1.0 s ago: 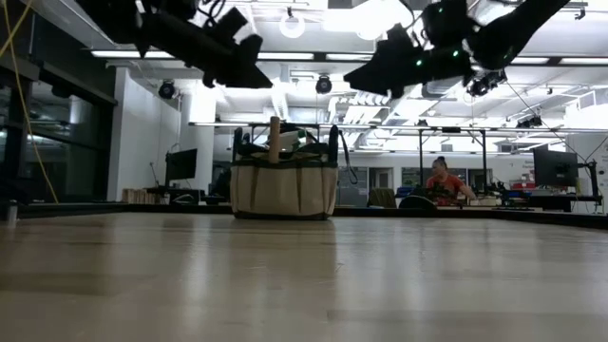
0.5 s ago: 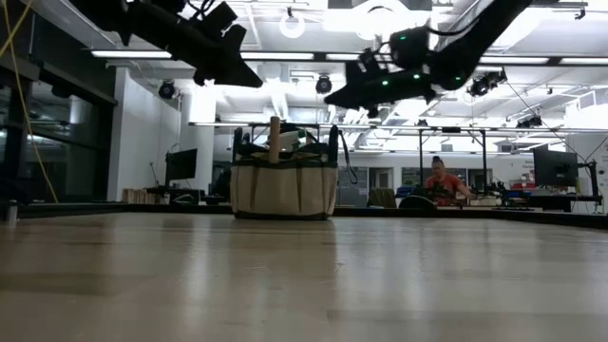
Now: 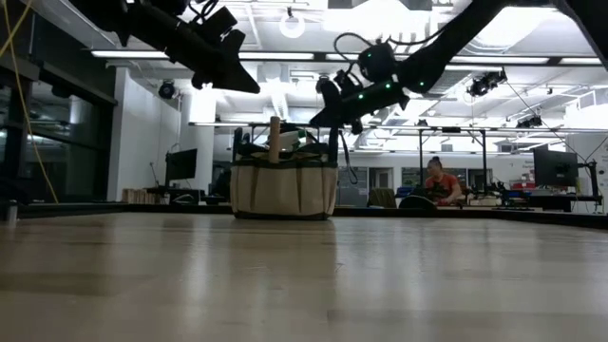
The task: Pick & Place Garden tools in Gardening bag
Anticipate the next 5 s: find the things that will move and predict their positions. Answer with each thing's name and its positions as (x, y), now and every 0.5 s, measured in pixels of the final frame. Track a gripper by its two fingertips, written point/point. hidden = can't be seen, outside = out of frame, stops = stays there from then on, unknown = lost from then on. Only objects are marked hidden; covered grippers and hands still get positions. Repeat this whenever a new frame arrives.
robot's left gripper: (259, 90)/(259, 90) (258, 92)/(258, 92) (257, 94)/(257, 94) (237, 88)/(237, 88) (201, 76)/(201, 76) (187, 99)/(187, 99) (167, 96)/(167, 96) (158, 99)/(158, 99) (157, 100)/(157, 100) (157, 104)/(157, 104) (155, 105)/(155, 105)
robot's right gripper: (313, 121)/(313, 121) (312, 134)/(312, 134) (313, 136)/(313, 136) (318, 128)/(318, 128) (337, 109)/(337, 109) (384, 96)/(384, 96) (431, 66)/(431, 66) (454, 67)/(454, 67) (470, 65)/(470, 65) (481, 101)/(481, 101) (479, 111)/(479, 111)

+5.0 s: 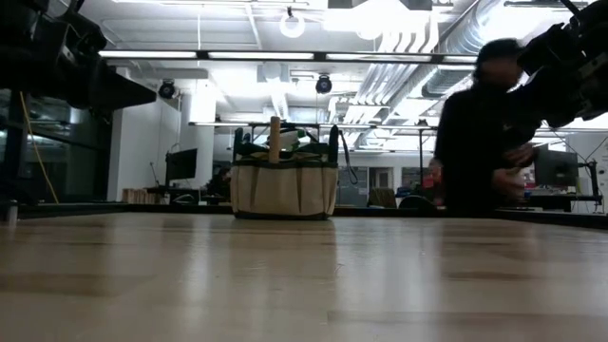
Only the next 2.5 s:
robot's left gripper: (155, 105)/(155, 105) (135, 87)/(135, 87) (121, 68)/(121, 68) (138, 80)/(138, 80) stops

